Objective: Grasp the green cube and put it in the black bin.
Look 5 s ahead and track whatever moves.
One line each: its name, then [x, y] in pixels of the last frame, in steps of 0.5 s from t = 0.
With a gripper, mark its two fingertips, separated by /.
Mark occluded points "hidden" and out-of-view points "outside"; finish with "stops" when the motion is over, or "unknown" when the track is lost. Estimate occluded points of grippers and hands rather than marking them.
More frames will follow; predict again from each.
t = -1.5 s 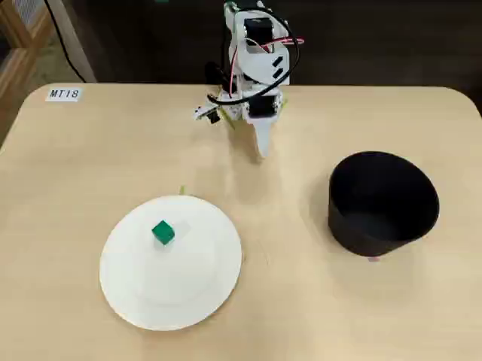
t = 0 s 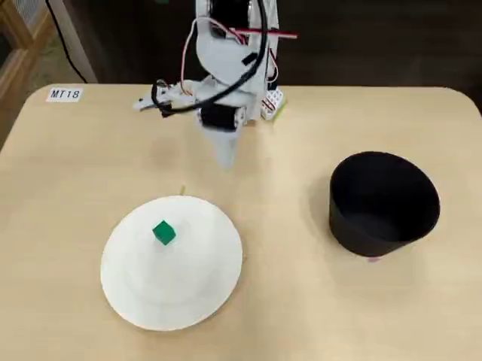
green cube: [163, 232] [163, 232] [163, 232] [163, 232] [163, 232] [163, 232] [167, 230] [220, 209] [303, 177] [387, 145] [408, 176]
white robot gripper: [227, 168]/[227, 163] [182, 205]/[185, 200] [169, 196]/[178, 190] [140, 212]/[172, 187] [150, 229]/[179, 202] [151, 237]/[179, 213] [157, 238]/[178, 220] [215, 217]/[225, 204] [307, 184]/[303, 174] [398, 151]/[381, 144] [421, 183]/[401, 172]

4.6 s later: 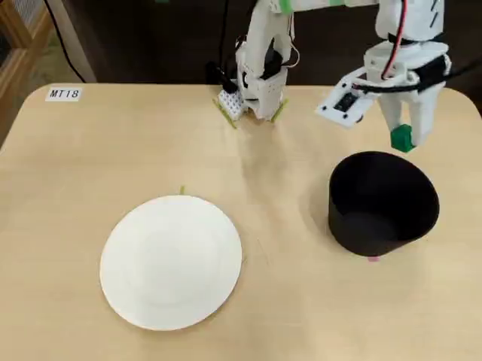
green cube: [404, 138] [405, 184] [382, 214] [349, 209] stops
white robot gripper: [416, 144]/[396, 138] [426, 188]/[401, 175] [416, 204]/[380, 185] [297, 183]/[295, 177] [271, 154]/[269, 150] [259, 165]/[257, 160] [255, 168]/[255, 164] stops

